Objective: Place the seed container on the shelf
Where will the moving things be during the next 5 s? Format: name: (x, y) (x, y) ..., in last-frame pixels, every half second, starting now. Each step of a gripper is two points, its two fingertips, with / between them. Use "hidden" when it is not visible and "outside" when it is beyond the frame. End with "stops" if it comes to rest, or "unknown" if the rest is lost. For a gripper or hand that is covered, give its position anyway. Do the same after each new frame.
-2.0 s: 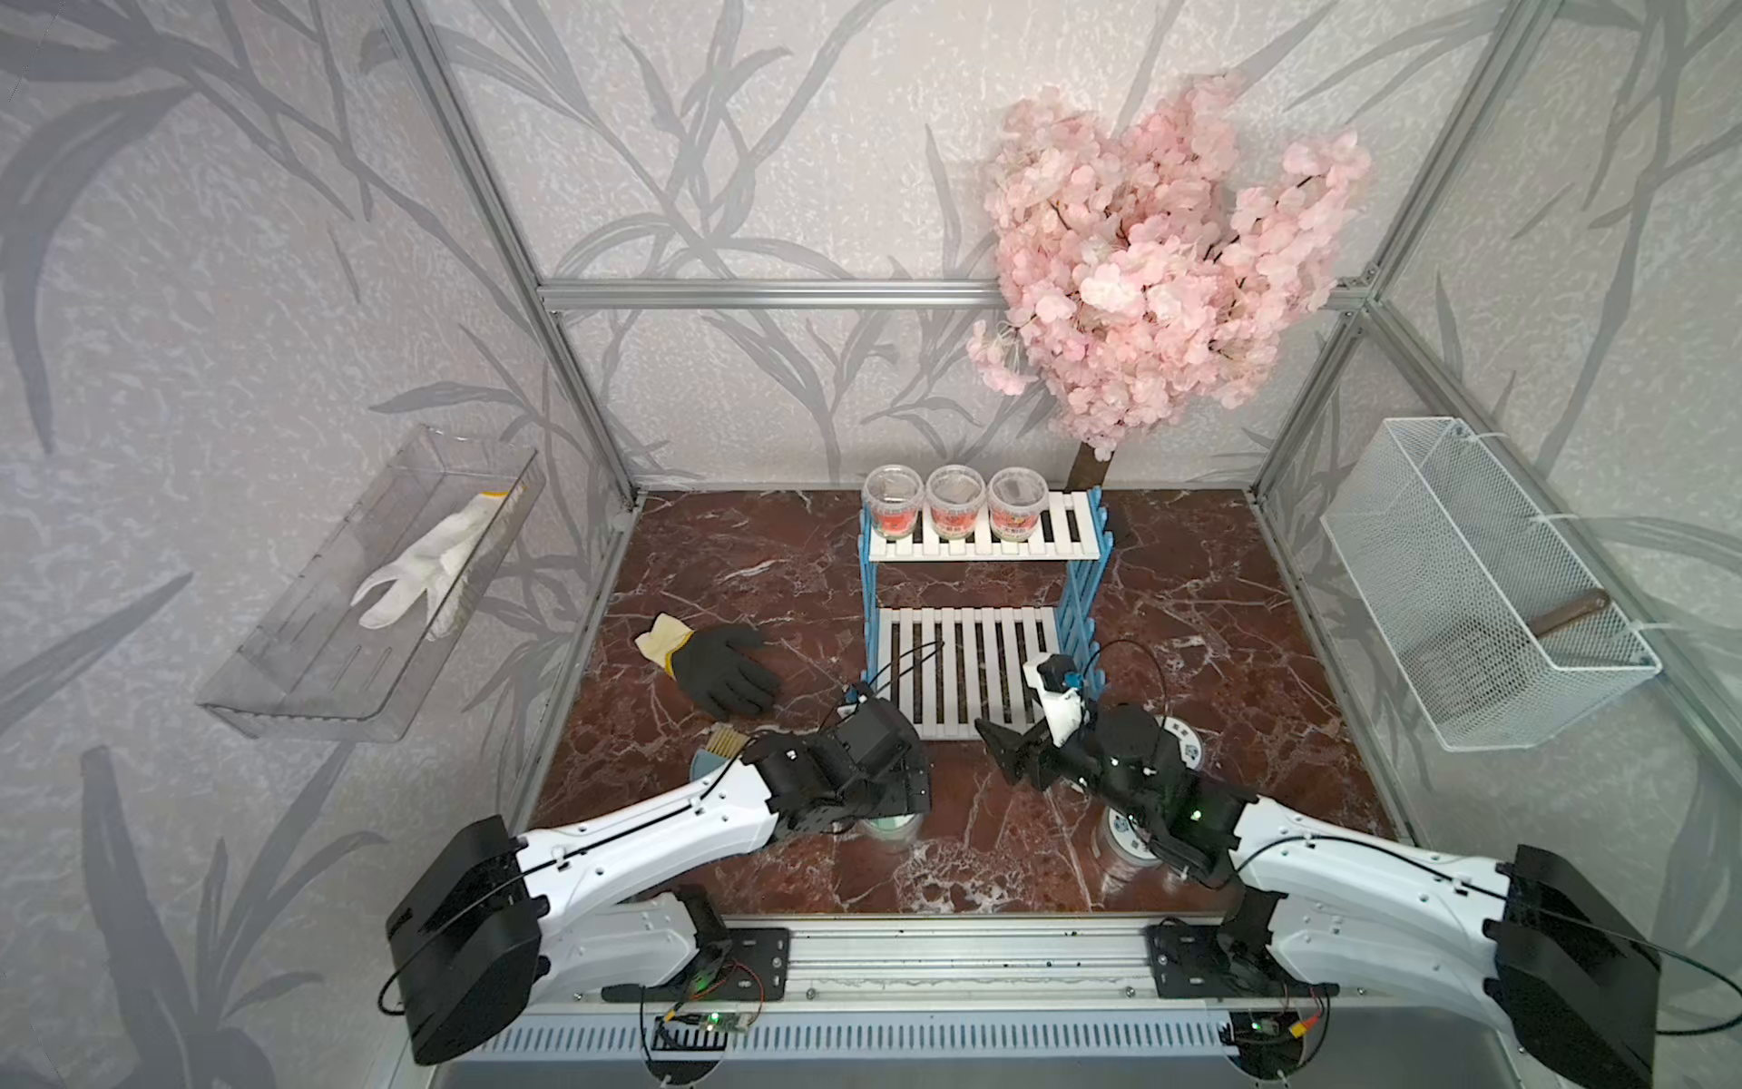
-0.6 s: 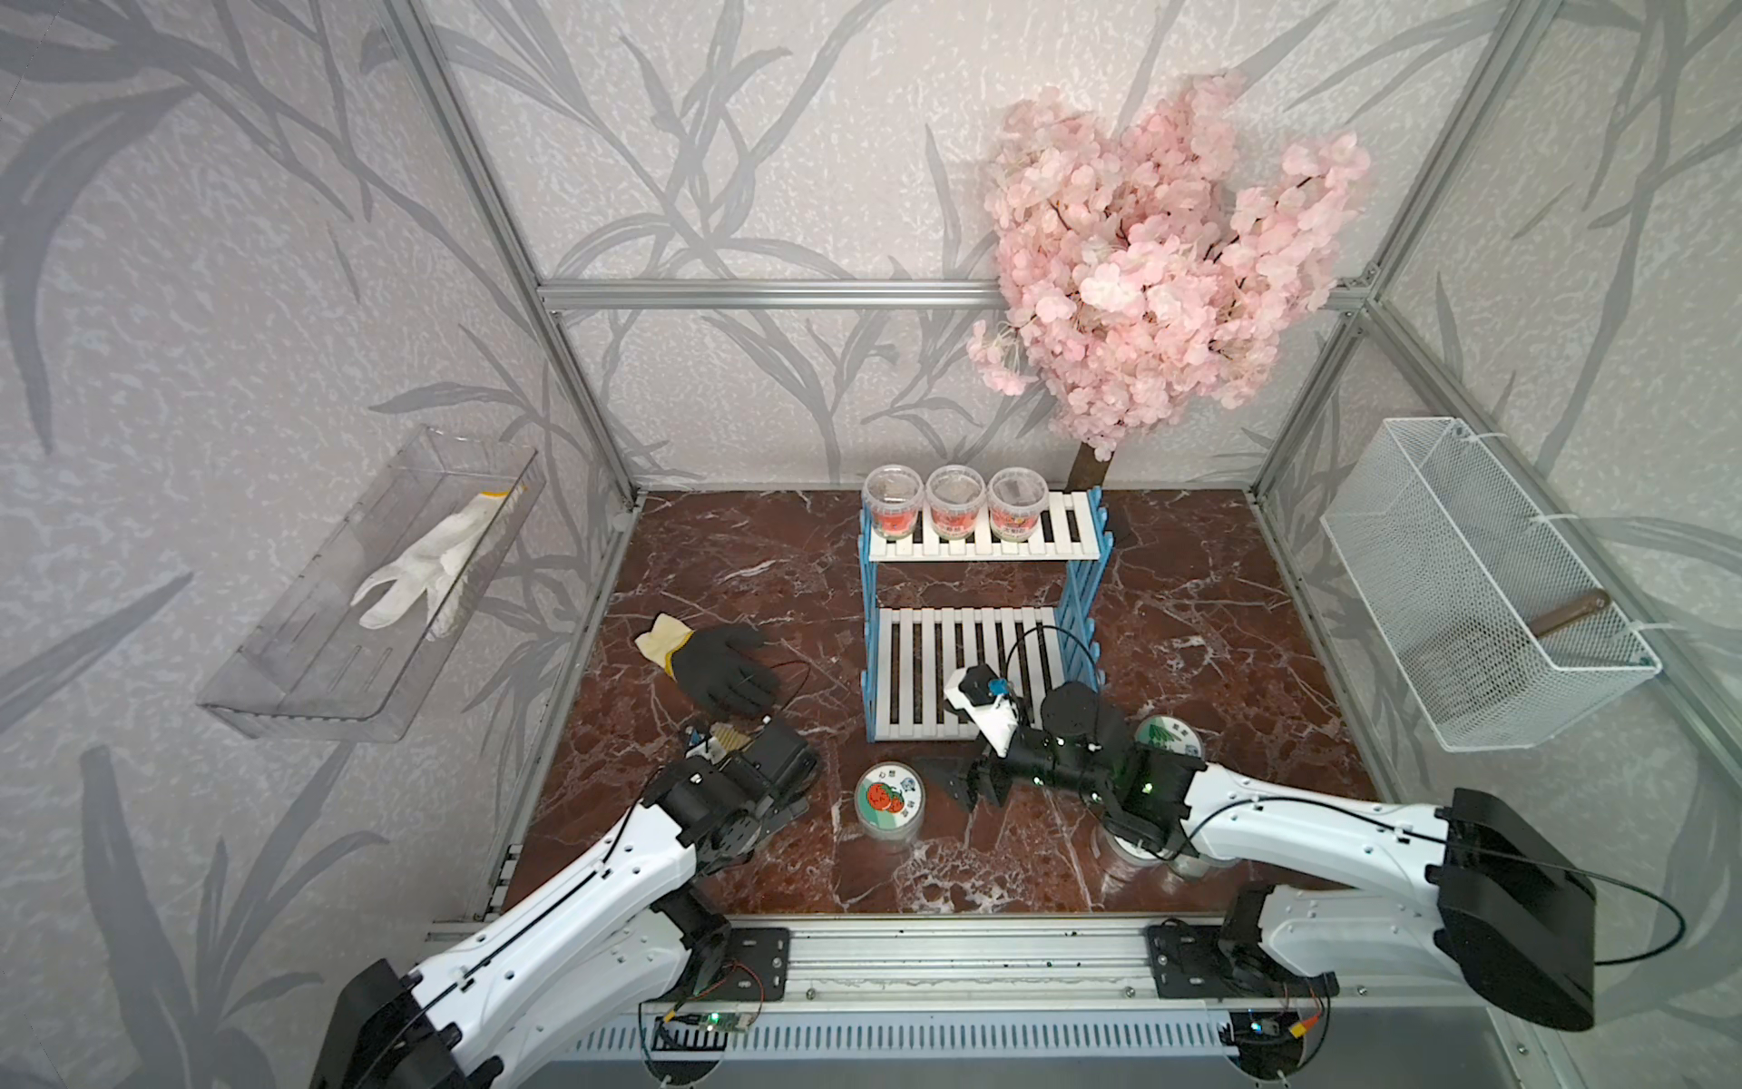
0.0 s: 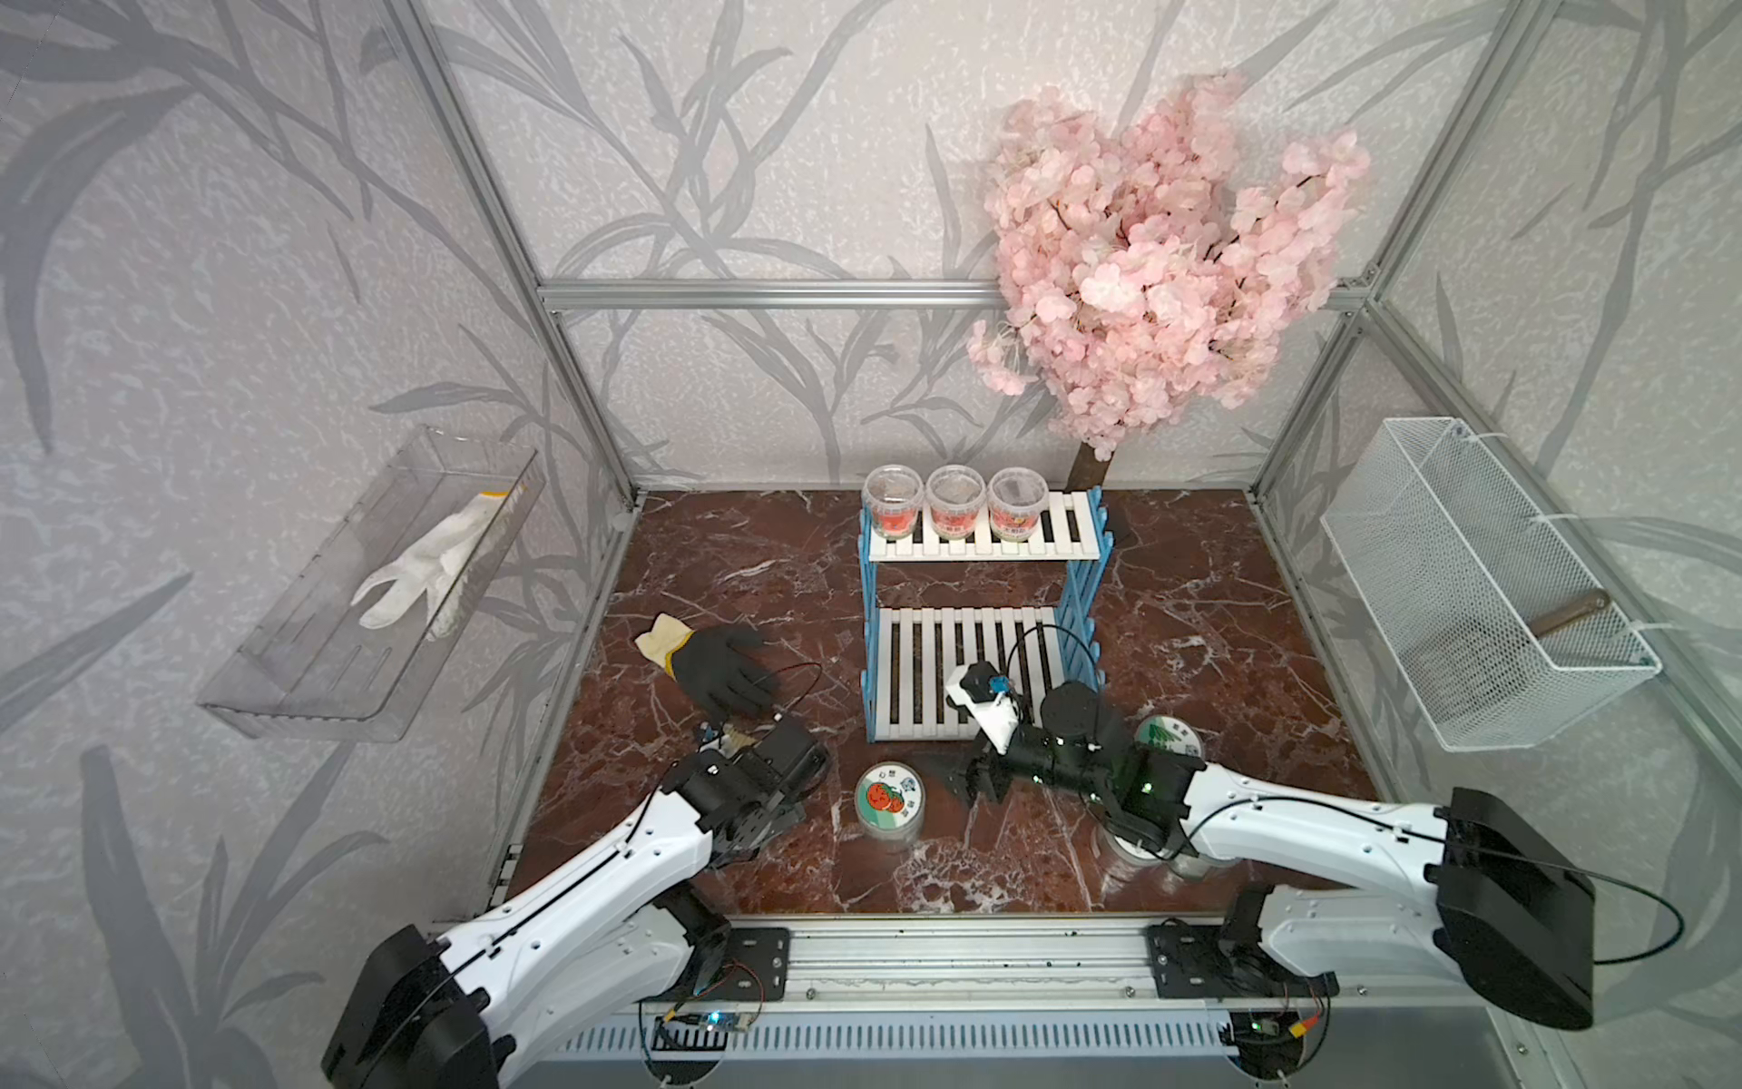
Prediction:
clear cup with yellow seeds: hidden hidden (824, 762) (910, 711) (953, 674) (964, 670) (974, 667) (974, 667) (974, 667) (974, 667) hidden
left gripper: (770, 784)/(811, 811) (770, 781)/(811, 809) (804, 747)/(848, 771) (896, 692)/(934, 723) (938, 654)/(975, 688) (952, 647)/(986, 684) (966, 640)/(996, 681) (966, 640)/(996, 681) (966, 640)/(996, 681) (967, 639)/(996, 681) (971, 624)/(994, 683)
right gripper: (945, 784)/(980, 754) (950, 781)/(983, 751) (955, 727)/(1001, 723) (1000, 718)/(1044, 708) (999, 729)/(1043, 712) (979, 717)/(1024, 696) (961, 705)/(1007, 680) (958, 699)/(1005, 675) stops

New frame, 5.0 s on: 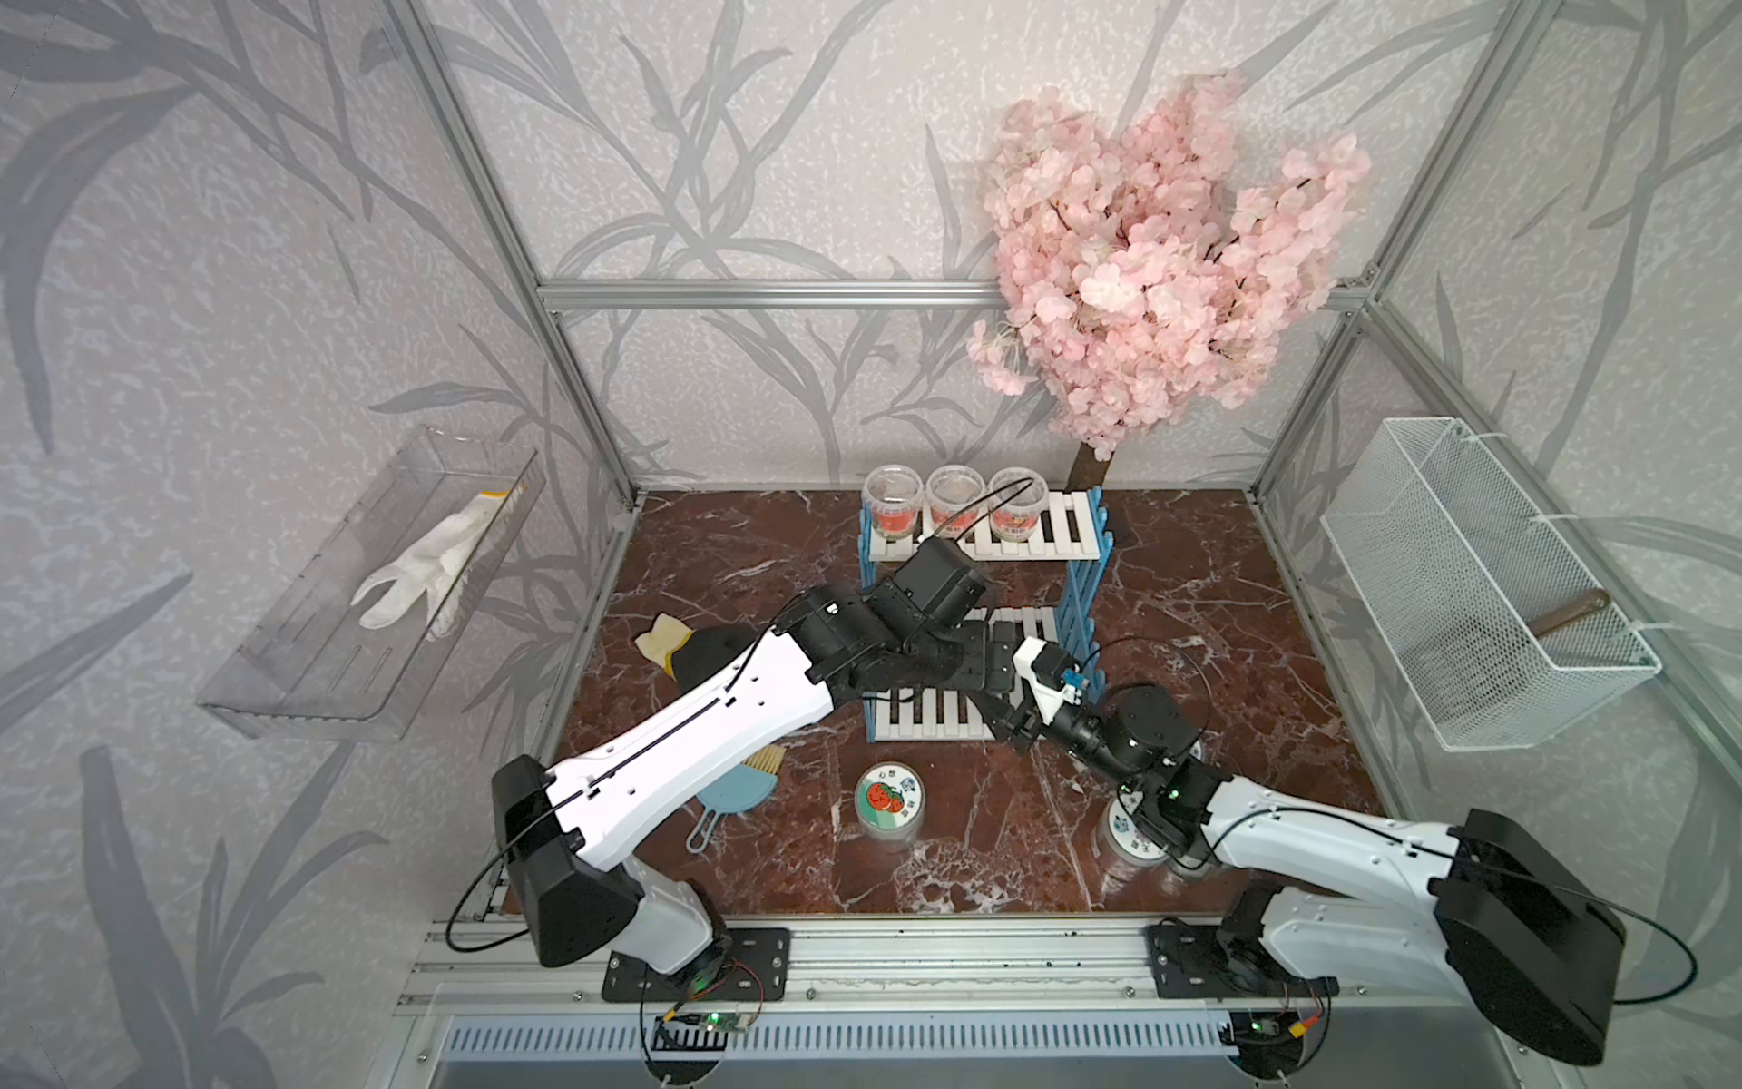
clear cup with yellow seeds: hidden (1056, 632) (1075, 599) (1092, 553) (1093, 518) stops
left gripper: (972, 623)/(993, 683) (967, 617)/(978, 670) (988, 614)/(986, 663) (1003, 613)/(992, 662) (984, 617)/(974, 670) stops
right gripper: (966, 694)/(1013, 664) (1018, 660)/(1068, 649) (1049, 618)/(1102, 611) (1064, 570)/(1121, 564) (1063, 531)/(1123, 532) stops

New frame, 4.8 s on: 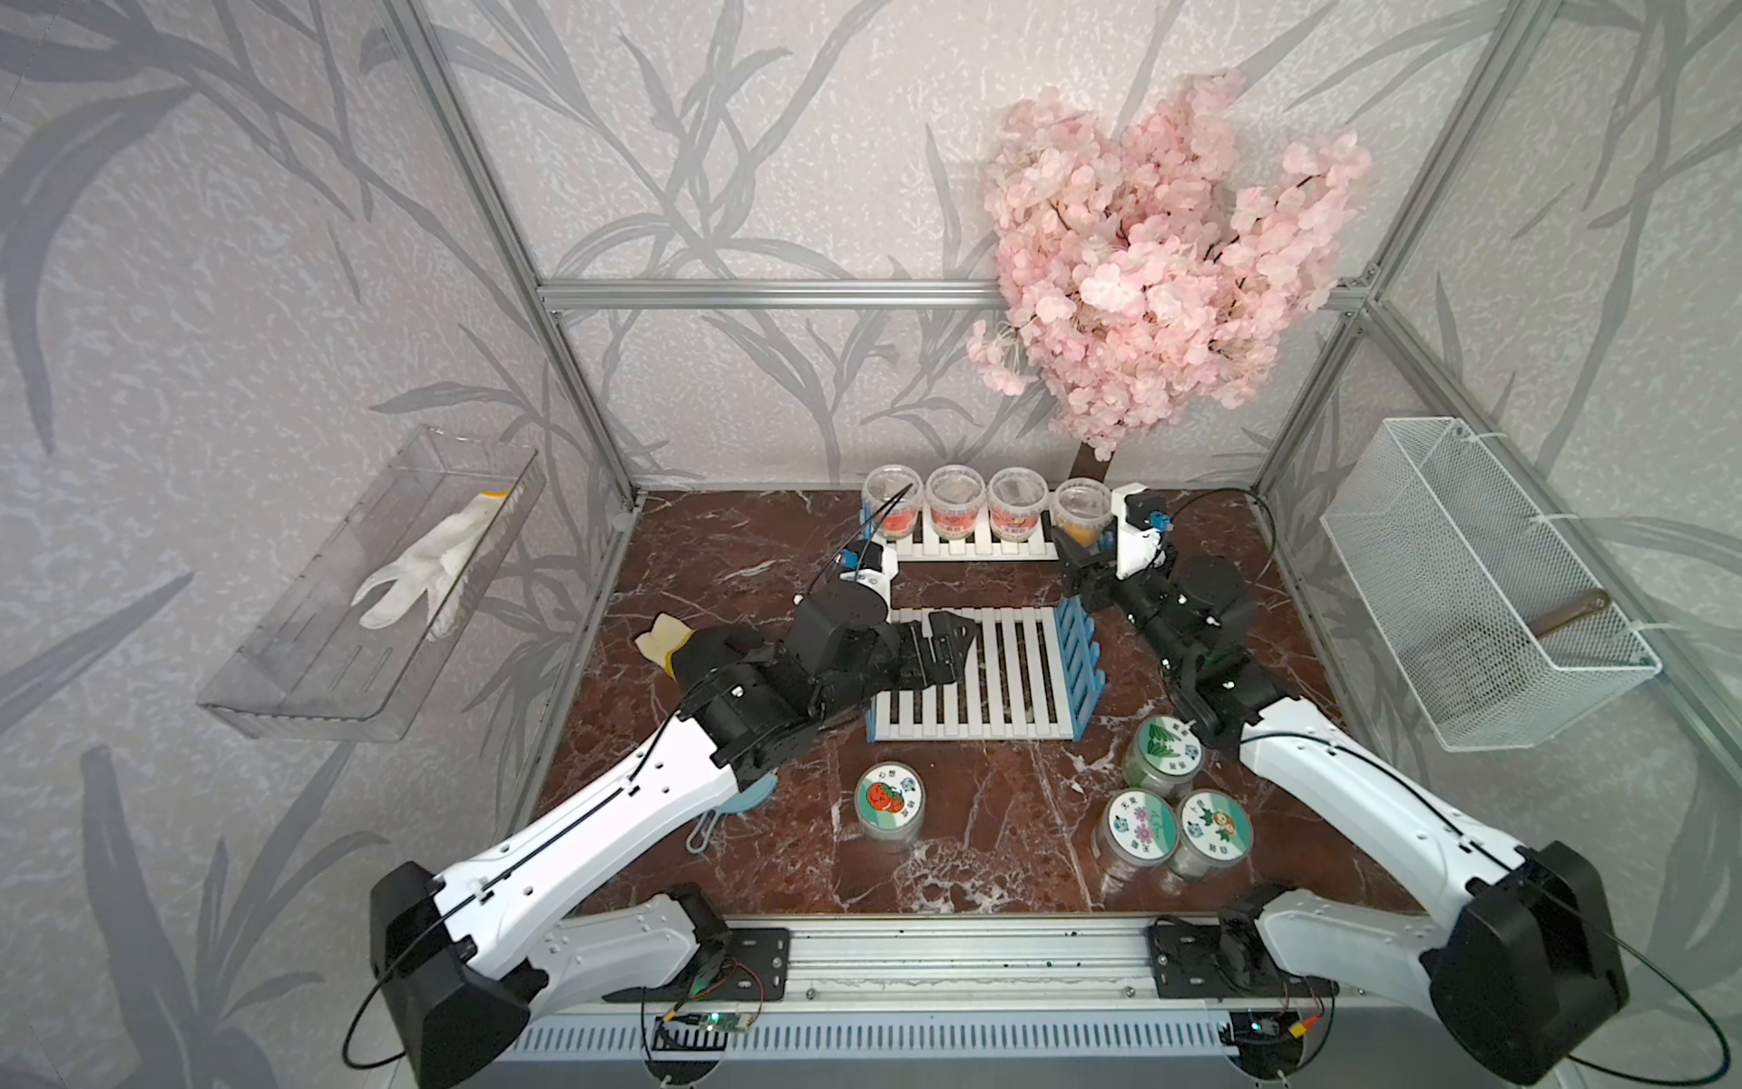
left gripper: (977, 623)/(961, 678) (980, 623)/(964, 679) (980, 623)/(964, 681) (980, 623)/(964, 681) (980, 624)/(964, 681) (980, 629)/(966, 687) (976, 632)/(960, 692) (970, 636)/(951, 697) (958, 632)/(942, 694) (959, 631)/(943, 694) (941, 628)/(928, 690)
right gripper: (1051, 531)/(1111, 528) (1057, 533)/(1112, 527) (1059, 529)/(1113, 523) (1059, 523)/(1113, 518) (1069, 535)/(1122, 522) (1120, 546)/(1158, 548) (1109, 539)/(1149, 535) (1097, 555)/(1132, 547) (1096, 551)/(1132, 543) (1091, 540)/(1126, 532) (1086, 531)/(1121, 523)

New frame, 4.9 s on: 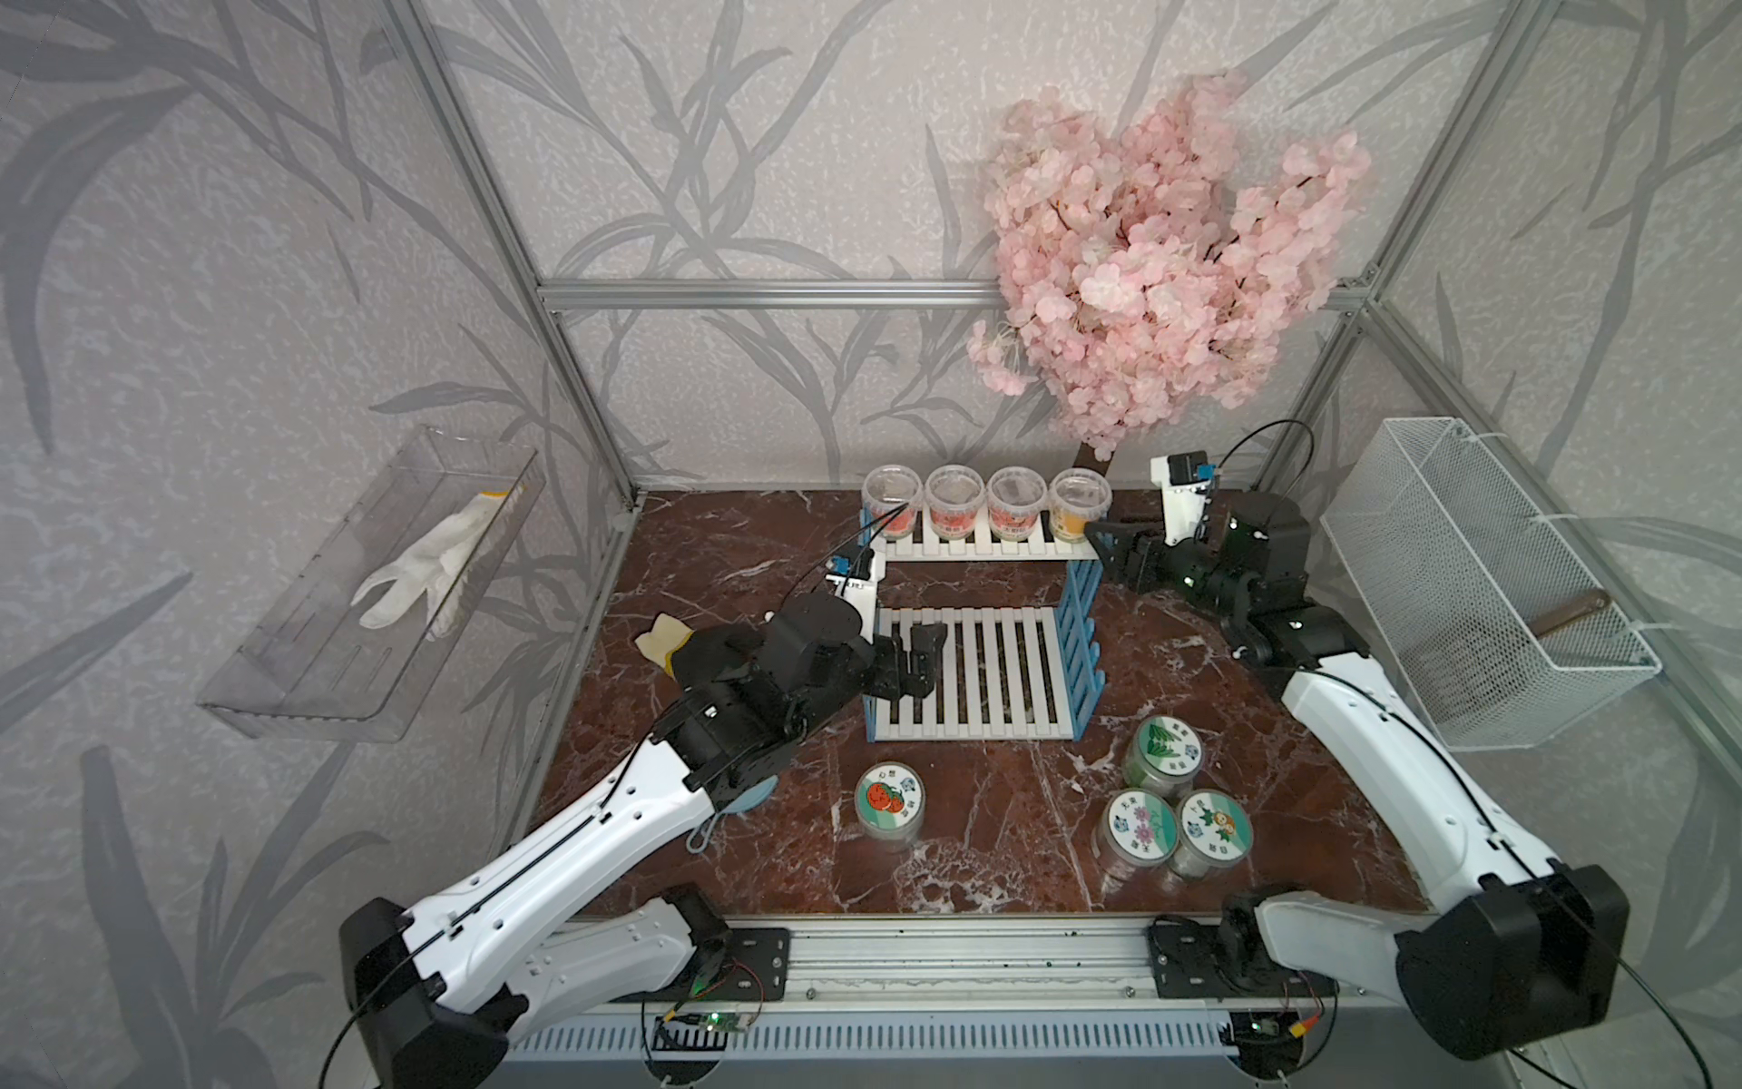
left gripper: (945, 629)/(931, 692) (917, 621)/(906, 683) (916, 624)/(905, 689) (910, 641)/(899, 707) (901, 662)/(887, 730) (890, 711)/(879, 770) (898, 762)/(890, 822) (906, 770)/(901, 830) (909, 779)/(909, 839) stops
right gripper: (1086, 531)/(1121, 523) (1083, 528)/(1121, 523) (1094, 547)/(1129, 539) (1105, 628)/(1136, 608) (1105, 721)/(1138, 694) (1062, 806)/(1094, 776) (993, 828)/(1029, 811) (972, 825)/(1010, 811) stops

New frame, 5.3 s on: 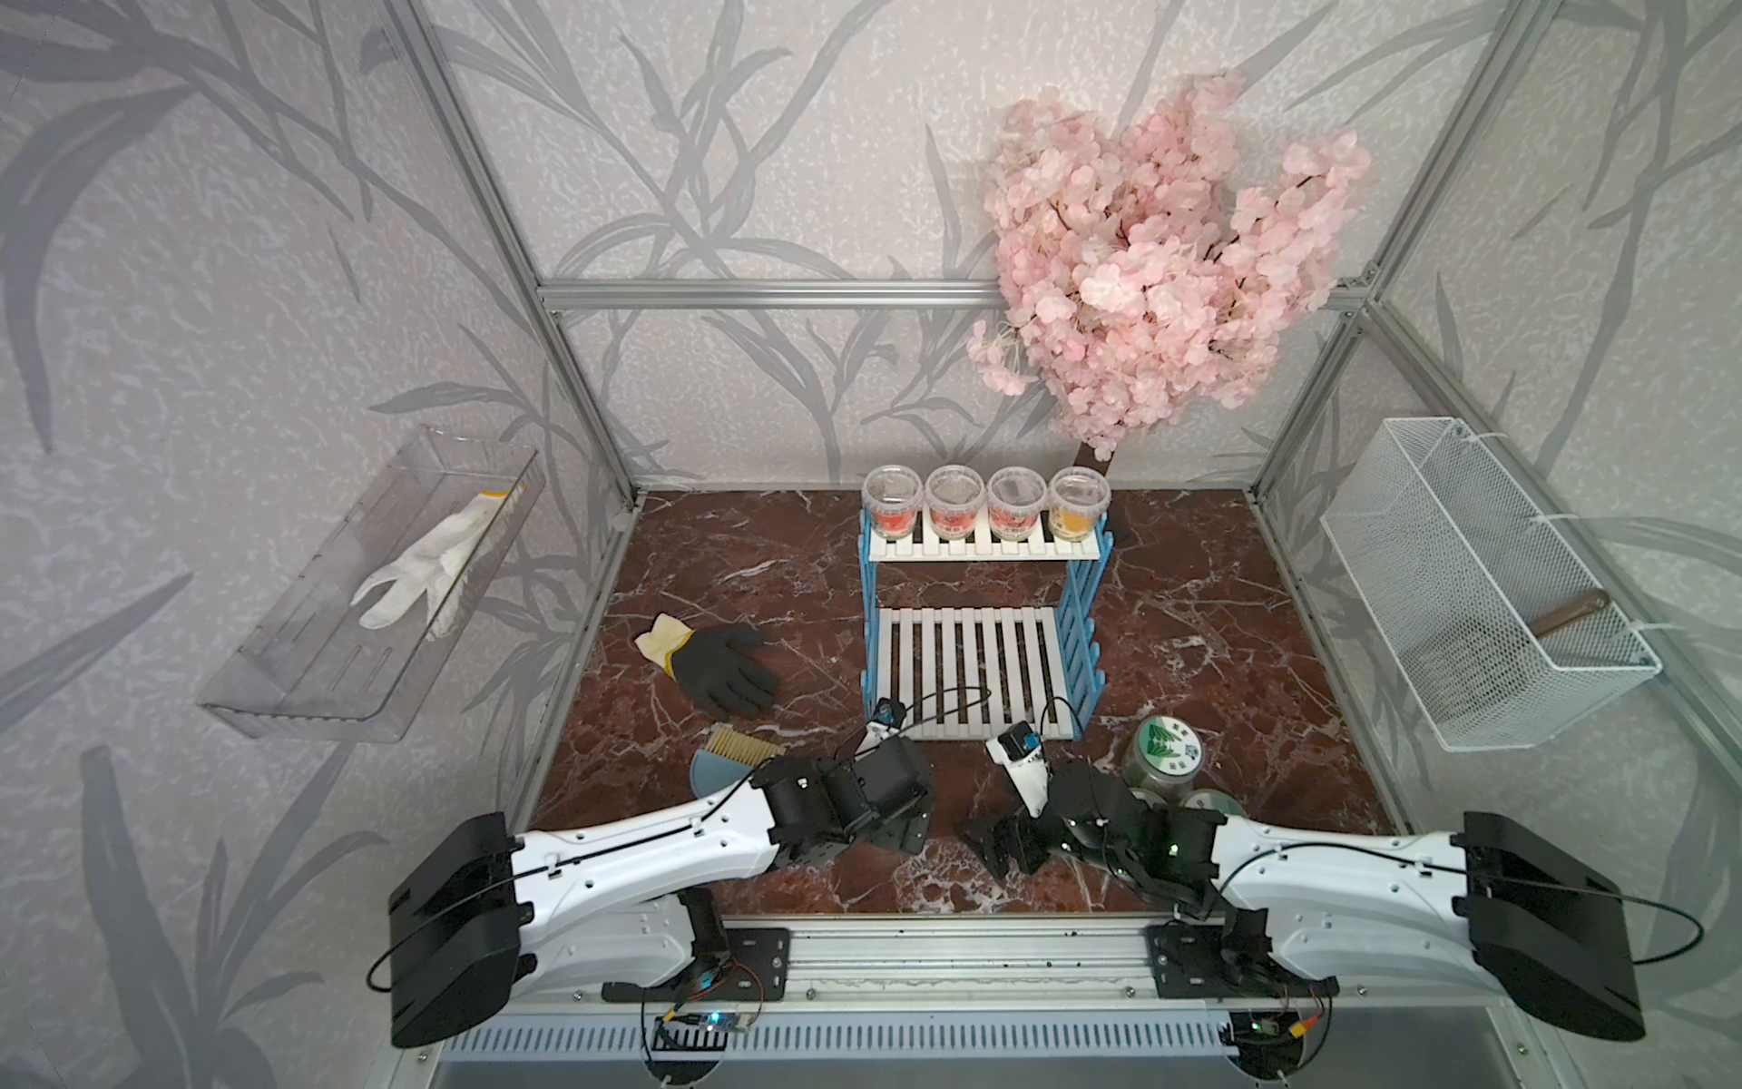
seed jar with tomato label: (890, 809) (890, 809) (890, 809) (879, 809) (881, 789) (894, 769) stops
left gripper: (901, 787)/(909, 852) (901, 787)/(907, 854) (901, 787)/(906, 855) (890, 787)/(898, 853) (896, 778)/(887, 846) (910, 760)/(897, 827) (919, 750)/(906, 814) stops
right gripper: (958, 830)/(996, 817) (958, 830)/(996, 817) (958, 830)/(996, 817) (958, 828)/(996, 815) (965, 812)/(1003, 803) (970, 817)/(1010, 809) (952, 829)/(991, 795) (920, 830)/(959, 764) (908, 819)/(944, 746) (902, 814)/(932, 736) (901, 814)/(931, 735)

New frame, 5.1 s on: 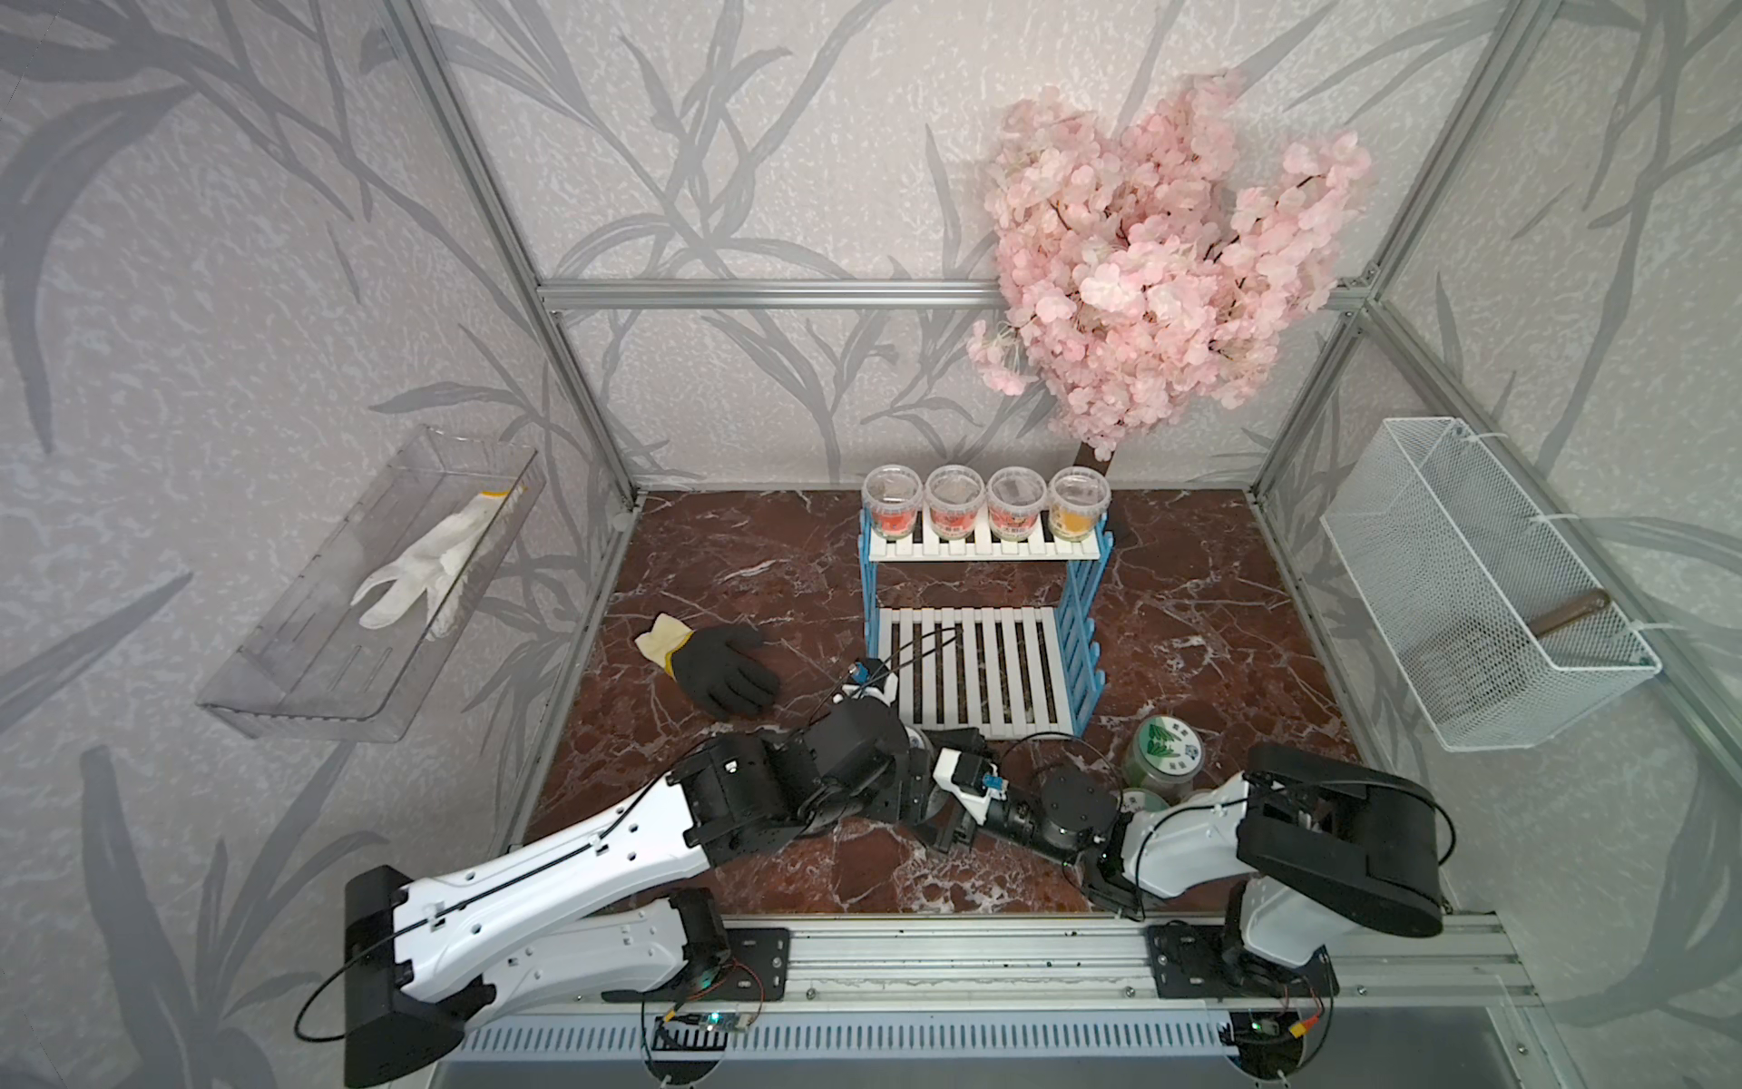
seed jar with tomato label: (906, 765) (906, 765) (906, 768) (906, 769) (907, 770) (909, 770) (910, 768) (923, 747) (934, 707) (923, 691) (923, 689)
left gripper: (925, 751)/(915, 822) (923, 751)/(912, 822) (893, 760)/(879, 828) (889, 761)/(876, 829) (888, 762)/(875, 830) (891, 763)/(877, 830) (891, 765)/(878, 830) (881, 756)/(871, 823) (863, 743)/(855, 809) stops
right gripper: (901, 814)/(931, 735) (901, 814)/(931, 735) (898, 811)/(934, 741) (897, 811)/(934, 741) (896, 811)/(934, 741) (896, 811)/(934, 741) (896, 809)/(935, 739) (904, 785)/(950, 730) (912, 742)/(966, 707) (903, 723)/(955, 693) (901, 719)/(955, 689)

